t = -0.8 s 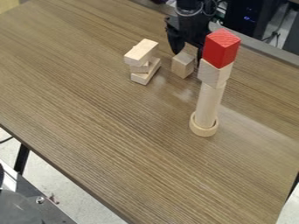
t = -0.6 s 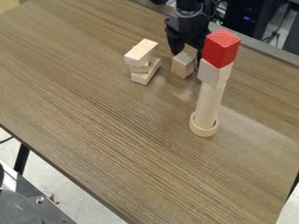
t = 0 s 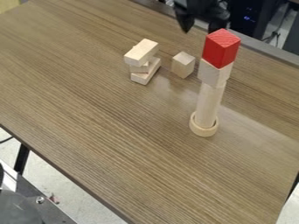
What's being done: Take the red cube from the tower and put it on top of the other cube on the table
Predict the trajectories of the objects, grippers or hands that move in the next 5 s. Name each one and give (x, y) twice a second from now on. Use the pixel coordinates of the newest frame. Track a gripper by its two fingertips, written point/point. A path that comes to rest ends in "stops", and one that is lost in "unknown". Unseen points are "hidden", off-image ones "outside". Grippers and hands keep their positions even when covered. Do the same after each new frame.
red cube: (221, 48) (221, 48) (221, 48) (221, 48) (221, 48) (221, 48) (221, 48) (221, 48) (224, 46) (230, 39) (232, 37)
black robot gripper: (186, 33)/(213, 44) outside outside outside outside (206, 8)/(238, 25) (204, 18)/(239, 37) (201, 30)/(238, 49) (209, 32)/(244, 50) (215, 31)/(246, 47) (217, 32)/(244, 47)

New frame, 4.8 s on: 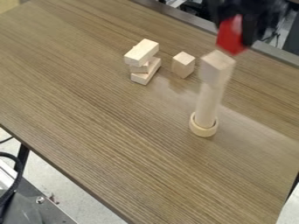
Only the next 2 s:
red cube: (234, 35) (228, 39) (221, 42) (211, 45) (200, 49)
black robot gripper: (219, 30)/(247, 46) (215, 35)/(239, 50) (211, 38)/(231, 53) (201, 41)/(220, 55) (191, 45)/(211, 57)

